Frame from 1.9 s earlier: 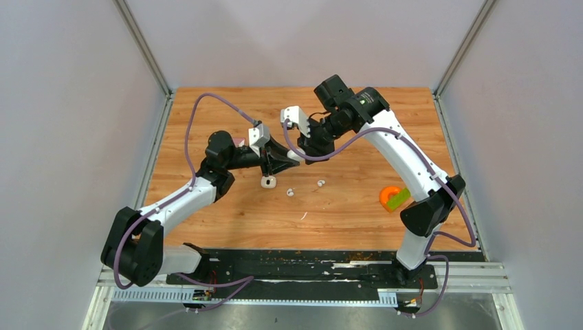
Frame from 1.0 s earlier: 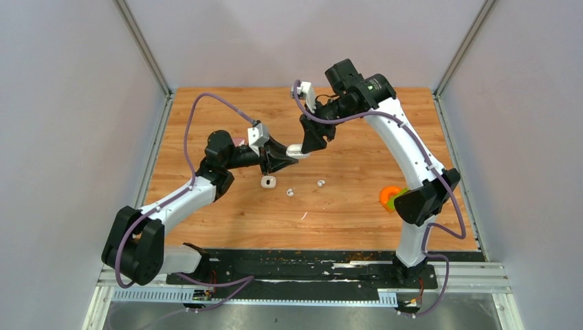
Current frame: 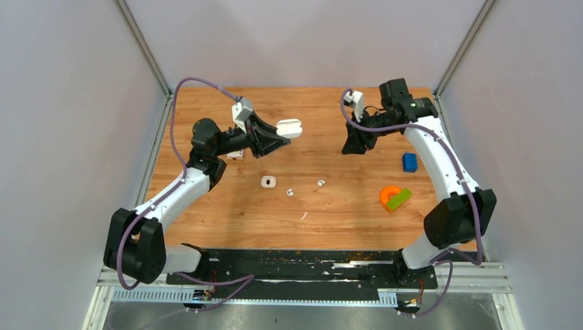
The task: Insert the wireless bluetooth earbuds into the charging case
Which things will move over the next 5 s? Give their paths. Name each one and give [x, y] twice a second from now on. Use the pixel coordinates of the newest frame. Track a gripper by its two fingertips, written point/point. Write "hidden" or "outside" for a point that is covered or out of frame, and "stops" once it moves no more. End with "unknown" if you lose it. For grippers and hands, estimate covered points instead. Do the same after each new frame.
white charging case: [289, 129] [279, 130] [276, 131] stops
robot's left gripper: [289, 135]/[290, 140] [276, 136]/[278, 140] [274, 138]/[277, 142] stops
robot's right gripper: [343, 151]/[346, 146] [326, 162]/[326, 158] [322, 173]/[321, 169] [321, 176]/[321, 172] [322, 179]/[322, 175] [321, 181]/[320, 177] [321, 183]/[321, 180] [323, 188]/[323, 185] [325, 189]/[324, 186] [321, 181]/[320, 179] [319, 187]/[318, 184]

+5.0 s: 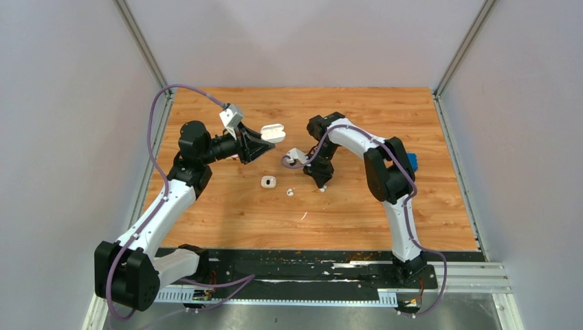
white charging case: [272, 134] [272, 134] [272, 134] [272, 134] [274, 131] [277, 129] [279, 137] [280, 142] stops
white earbud: [322, 189] [325, 191] [328, 194] [331, 196] [334, 176] [312, 149] [287, 140] hidden hidden hidden hidden
robot's left gripper: [271, 140]/[274, 144] [271, 140]/[274, 144] [271, 140]/[274, 144] [271, 140]/[274, 144] [271, 140]/[274, 144] [276, 132]/[278, 136] [279, 143]/[281, 148] [279, 147]/[281, 152] stops
robot's right gripper: [320, 187]/[319, 185] [322, 191]/[321, 188] [326, 192]/[325, 190] [330, 196]/[329, 194] [335, 184]/[335, 183] [313, 140]/[313, 139] [288, 136]/[288, 135] [289, 142]/[289, 141] stops

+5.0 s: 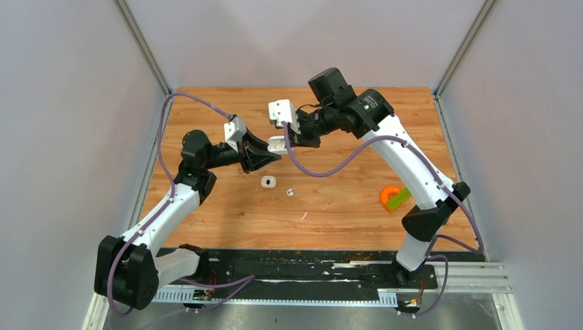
white charging case: [280, 145] [280, 143] [272, 135] [263, 129] [258, 127] stops
robot's left gripper: [280, 150]/[281, 155] [279, 149]/[281, 154] [271, 140]/[273, 145] [261, 134]/[263, 139] stops
robot's right gripper: [286, 146]/[286, 145] [291, 144]/[290, 136] [320, 165]/[320, 161] [303, 180]/[303, 177] [286, 187]/[286, 186] [286, 192]/[287, 189] [287, 194]/[288, 192] [288, 194]/[290, 191] [290, 193]/[292, 190] stops

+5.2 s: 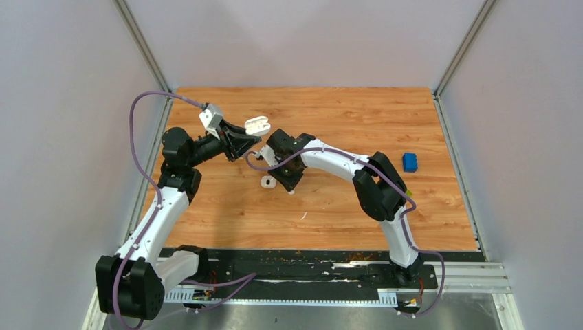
white charging case: [258, 127] [258, 127] [258, 127] [258, 128] [258, 128] [258, 128] [259, 127] [259, 127] [261, 127] [269, 132] [286, 147]
white earbud: [291, 191] [291, 191] [292, 191] [293, 191] [296, 189] [299, 188] [299, 189] [299, 188] [311, 177] [312, 164] [297, 148]
robot's left gripper: [257, 133]/[260, 137] [257, 133]/[260, 137] [257, 133]/[260, 137] [257, 133]/[260, 137] [257, 134]/[260, 138] [257, 134]/[260, 138] [258, 133]/[260, 137] [258, 133]/[260, 137] [258, 134]/[261, 138] [270, 136]/[272, 141] [284, 151]/[285, 157]
robot's right gripper: [289, 190]/[291, 187] [288, 191]/[290, 189] [289, 192]/[290, 189] [291, 192]/[293, 188] [296, 185]/[299, 182] [296, 186]/[298, 183] [297, 188]/[299, 185] [297, 187]/[299, 184] [299, 182]/[299, 181] [329, 167]/[329, 165] [301, 149]/[301, 147]

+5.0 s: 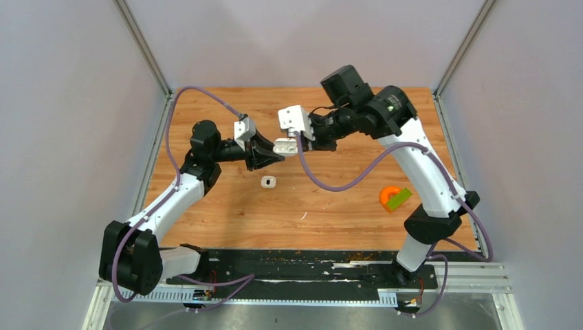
white charging case: [286, 147] [290, 155] [292, 159] [292, 158] [292, 158] [290, 157] [289, 156] [288, 154] [290, 152] [296, 161] [298, 171]
robot's left gripper: [284, 152]/[285, 157] [289, 163]/[289, 169] [290, 160]/[290, 166] [290, 160]/[290, 166] [290, 159]/[290, 165] [290, 159]/[291, 165] [290, 162]/[290, 168] [290, 157]/[291, 162] [290, 152]/[292, 156] [293, 164]/[295, 165] [298, 181]/[301, 181]
robot's right gripper: [301, 150]/[300, 148] [288, 160]/[288, 158] [288, 158]/[288, 156] [287, 156]/[286, 154] [287, 157]/[286, 153] [292, 154]/[291, 146] [306, 157]/[307, 129] [297, 171]/[293, 145] [308, 156]/[310, 128] [337, 153]/[350, 134] [342, 151]/[356, 132]

